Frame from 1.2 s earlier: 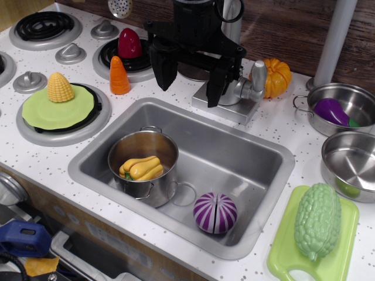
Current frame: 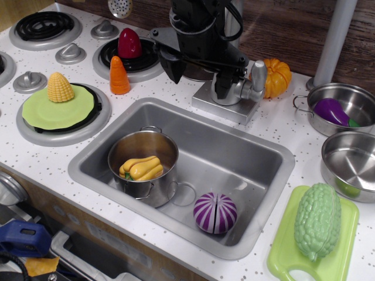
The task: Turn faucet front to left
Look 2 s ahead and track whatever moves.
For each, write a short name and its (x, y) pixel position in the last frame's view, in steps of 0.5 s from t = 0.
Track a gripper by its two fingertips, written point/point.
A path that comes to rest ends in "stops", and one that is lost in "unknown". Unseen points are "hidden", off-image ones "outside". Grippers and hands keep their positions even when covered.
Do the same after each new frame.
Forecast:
black robot gripper: (176, 83)/(221, 99) (182, 70)/(217, 83) (183, 65)/(206, 74) (168, 54)/(185, 62) (157, 39)/(171, 48)

